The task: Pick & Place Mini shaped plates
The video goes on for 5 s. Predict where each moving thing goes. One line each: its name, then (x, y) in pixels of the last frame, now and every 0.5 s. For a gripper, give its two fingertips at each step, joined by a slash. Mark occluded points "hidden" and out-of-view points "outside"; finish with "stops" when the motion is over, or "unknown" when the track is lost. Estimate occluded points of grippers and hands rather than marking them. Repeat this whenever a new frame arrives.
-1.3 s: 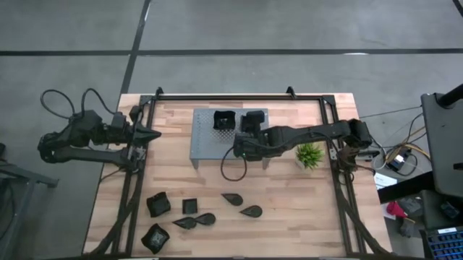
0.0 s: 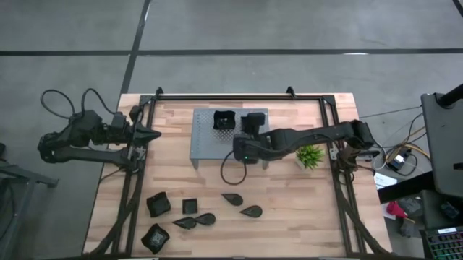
robot's right gripper: (242, 133)/(243, 129) (241, 161)/(241, 158) (246, 194)/(247, 190) (254, 201)/(256, 198) (254, 205)/(255, 202) stops

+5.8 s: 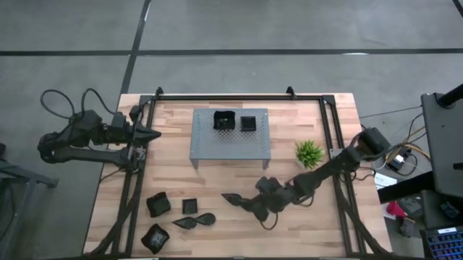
black teardrop plate: (250, 205) (252, 182) (254, 160) (252, 145) stops
robot's right gripper: (251, 201)/(251, 201) (252, 171)/(252, 171) (261, 153)/(261, 153) (260, 145)/(260, 145) (254, 143)/(255, 143) (257, 142)/(257, 142) (257, 142)/(259, 141) (262, 143)/(264, 140) (261, 156)/(264, 153) (248, 188)/(249, 185) (234, 207)/(235, 204)

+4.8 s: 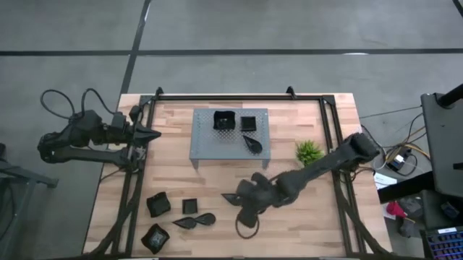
black teardrop plate: (233, 199) (233, 199) (233, 199) (233, 199) (233, 198) (233, 196) (232, 194) (234, 188) (242, 167) (250, 146) (252, 142)
robot's right gripper: (239, 202)/(240, 199) (232, 204)/(233, 202) (232, 197)/(235, 192) (235, 195)/(237, 190) (235, 194)/(237, 189) (235, 193)/(236, 191) (230, 194)/(230, 194) (238, 183)/(238, 183) (253, 147)/(253, 147) (255, 140)/(255, 140) (258, 139)/(258, 139)

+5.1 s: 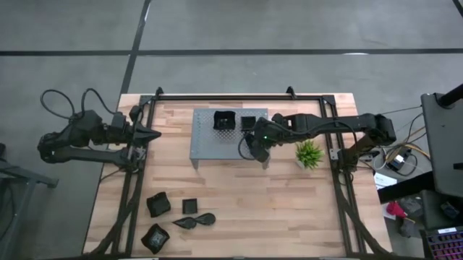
robot's right gripper: (258, 139)/(258, 139) (256, 140)/(257, 139) (253, 139)/(256, 136) (246, 147)/(248, 144) (232, 174)/(233, 170) (221, 197)/(222, 195) (211, 211)/(212, 208) (208, 219)/(208, 214) (207, 217)/(208, 213) (208, 212)/(209, 208) (210, 212)/(210, 210)

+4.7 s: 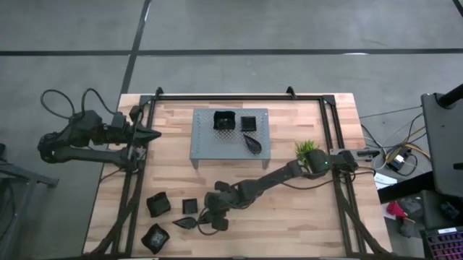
black teardrop plate: (207, 218) (207, 217) (211, 201) (231, 172) (253, 149) (254, 143) stops
robot's right gripper: (209, 212)/(210, 208) (210, 210)/(210, 210) (210, 198)/(210, 198) (238, 168)/(238, 168) (263, 148)/(263, 148) (262, 143)/(262, 143) (260, 143)/(260, 143) (259, 142)/(261, 141) (257, 145)/(262, 142) (258, 166)/(258, 166) (271, 165)/(271, 165)

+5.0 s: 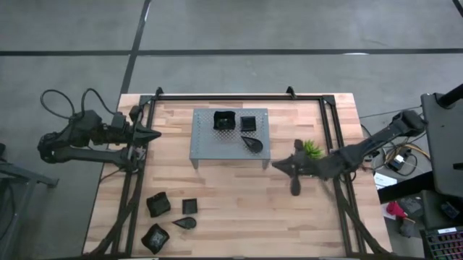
robot's left gripper: (161, 136)/(161, 136) (161, 136)/(161, 136) (161, 136)/(161, 136) (161, 136)/(161, 136) (161, 134)/(161, 135) (183, 140)/(183, 140) (182, 177)/(182, 177) (166, 191)/(166, 191) (160, 191)/(161, 196) (158, 194)/(159, 199) (156, 199)/(156, 200)
robot's right gripper: (271, 165)/(271, 165) (294, 143)/(294, 143) (294, 147)/(294, 147) (293, 149)/(293, 149) stops

